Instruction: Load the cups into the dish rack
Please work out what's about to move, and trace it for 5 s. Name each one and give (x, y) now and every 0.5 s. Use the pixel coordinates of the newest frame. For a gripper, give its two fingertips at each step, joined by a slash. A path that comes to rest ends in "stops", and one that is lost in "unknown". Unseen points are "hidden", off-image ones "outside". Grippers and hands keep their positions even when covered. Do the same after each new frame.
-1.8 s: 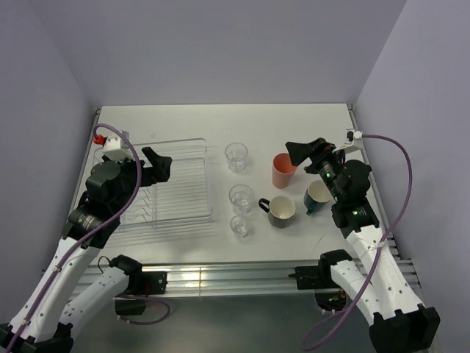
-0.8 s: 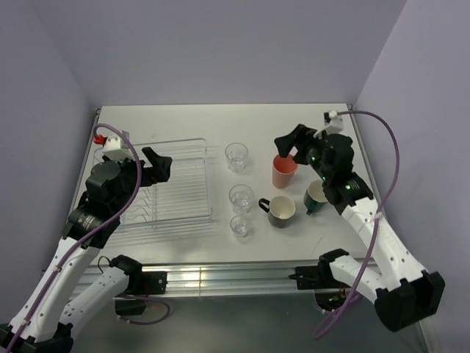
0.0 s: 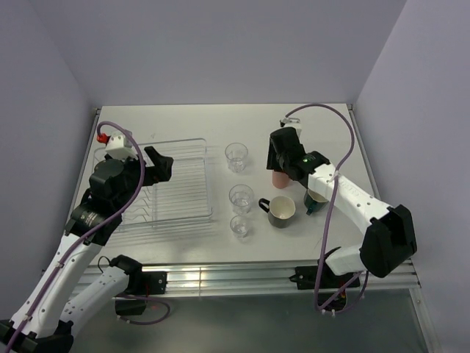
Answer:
pink plastic cup: (283, 170) (283, 170) (283, 170) (264, 152) (242, 139) (220, 144) (219, 140) (220, 136) (220, 135) (200, 126) (174, 145)
robot's left gripper: (145, 161)/(171, 158) (145, 162)/(171, 158) (146, 162)/(172, 158) (170, 156)/(191, 150) (188, 124)/(201, 122) (201, 127)/(206, 131) (208, 135)/(213, 140) (209, 140)/(215, 144) (212, 142)/(216, 145) (194, 132)/(205, 134) (157, 152)/(176, 148)
robot's right gripper: (271, 161)/(282, 162) (269, 164)/(278, 165) (274, 164)/(274, 164) (274, 128)/(274, 128) (244, 134)/(244, 134) (230, 133)/(230, 133) (229, 129)/(229, 129) (233, 125)/(233, 125) (233, 124)/(233, 124) (247, 122)/(256, 126) (266, 135)/(280, 139)

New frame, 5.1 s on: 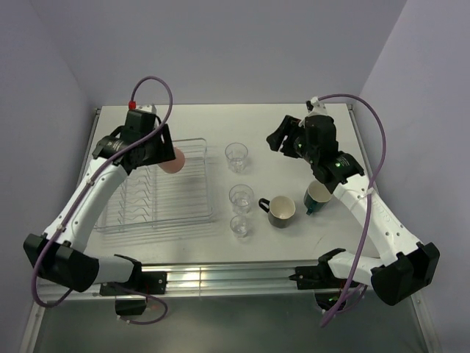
pink plastic cup: (166, 153) (161, 166) (161, 162) stops
black mug: (280, 211) (280, 211) (280, 211) (280, 211) (280, 211) (280, 211) (280, 211) (280, 211) (280, 211) (280, 191) (249, 151)
robot's left gripper: (153, 159)/(173, 155) (149, 167)/(169, 164) (149, 162)/(168, 160) (150, 162)/(168, 160) (146, 162)/(171, 158) (134, 137)/(162, 130) (131, 129)/(159, 122) (132, 131)/(160, 123) (132, 131)/(160, 123) (145, 130)/(171, 125) (189, 117)/(202, 120)
robot's right gripper: (268, 138)/(283, 142) (268, 145)/(284, 148) (266, 147)/(282, 149) (264, 148)/(280, 150) (262, 150)/(278, 152) (261, 168)/(276, 168) (266, 202)/(280, 200) (267, 208)/(279, 206) (270, 211)/(271, 211) (273, 194)/(274, 194) (246, 139)/(247, 139)

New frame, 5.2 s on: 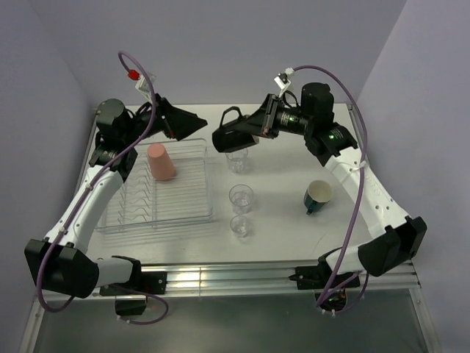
black mug: (235, 135) (223, 125) (223, 124) (217, 123) (198, 127) (187, 147) (189, 160) (189, 164) (188, 167) stops
robot's left gripper: (197, 116)/(206, 121) (214, 122)/(220, 133) (217, 125)/(221, 134) (209, 125)/(220, 131) (181, 126)/(201, 126) (173, 152)/(195, 152) (178, 163)/(200, 164) (178, 165)/(199, 168) (178, 169)/(198, 172) stops
robot's right gripper: (236, 127)/(236, 127) (229, 116)/(229, 116) (229, 116)/(229, 117) (233, 111)/(235, 115) (250, 120)/(259, 125) (263, 134)/(275, 137) (263, 141)/(275, 144) (262, 144)/(274, 147) (261, 146)/(273, 148) stops

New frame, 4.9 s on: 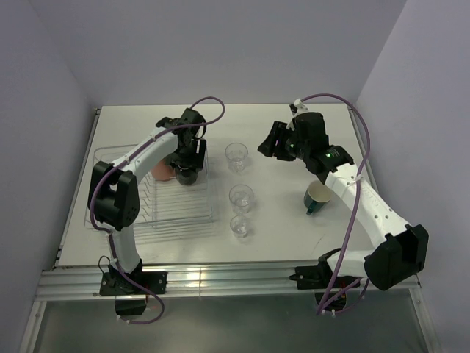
clear glass tumbler: (236, 157) (236, 157) (236, 157) (236, 157) (236, 157) (236, 157) (237, 157) (247, 150) (234, 130) (221, 146) (216, 144)
robot's left gripper: (175, 168)/(196, 171) (175, 168)/(197, 171) (174, 165)/(197, 168) (174, 158)/(198, 160) (164, 141)/(192, 141) (143, 137)/(173, 133) (143, 142)/(173, 137) (157, 144)/(183, 139) (190, 138)/(205, 139) (202, 140)/(213, 144) (208, 143)/(217, 149)
robot's right gripper: (259, 148)/(271, 150) (259, 148)/(271, 150) (259, 148)/(270, 150) (258, 150)/(270, 152) (234, 148)/(246, 147) (222, 154)/(233, 151) (226, 161)/(228, 160) (239, 148)/(239, 148) (230, 130)/(230, 130) (221, 141)/(221, 141) (220, 136)/(220, 136)

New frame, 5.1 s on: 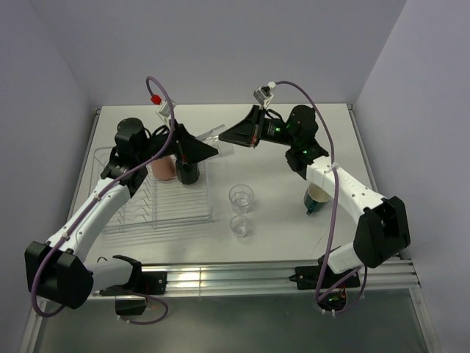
clear glass tumbler: (215, 143) (209, 144) (182, 157) (159, 175) (158, 181) (161, 184) stops
robot's left gripper: (208, 144)/(217, 150) (208, 148)/(215, 152) (165, 160)/(184, 158) (146, 184)/(168, 180) (148, 188)/(170, 186) (151, 188)/(171, 187) (151, 190)/(172, 189) (151, 189)/(172, 188) (149, 187)/(172, 185) (148, 180)/(172, 177) (143, 167)/(168, 162)
robot's right gripper: (219, 136)/(219, 136) (219, 136)/(219, 137) (233, 133)/(239, 136) (246, 144)/(255, 146) (247, 147)/(257, 149) (247, 149)/(256, 151) (247, 150)/(256, 151) (246, 152)/(256, 153) (246, 152)/(256, 153) (246, 153)/(255, 154) (233, 169)/(244, 168)

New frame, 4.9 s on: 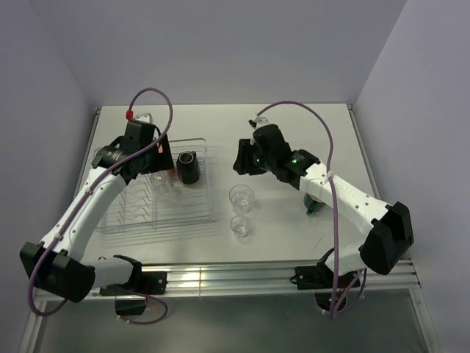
clear glass tumbler: (241, 199) (241, 199) (241, 198) (243, 182) (245, 149) (225, 148) (218, 148) (215, 150) (207, 152) (182, 163) (178, 176)
robot's left gripper: (144, 168)/(169, 163) (136, 158)/(162, 151) (135, 158)/(162, 151) (144, 157)/(171, 151) (189, 145)/(204, 148) (203, 144)/(211, 152) (208, 148)/(215, 156) (210, 151)/(215, 157) (200, 151)/(210, 154) (171, 168)/(190, 166) (166, 184)/(187, 185)
robot's right gripper: (235, 166)/(245, 166) (224, 195)/(234, 192) (228, 201)/(234, 199) (234, 187)/(234, 187) (240, 143)/(240, 143) (221, 145)/(221, 145) (219, 142)/(219, 142) (216, 144)/(216, 144) (224, 138)/(229, 140) (246, 141)/(256, 143) (247, 147)/(258, 149)

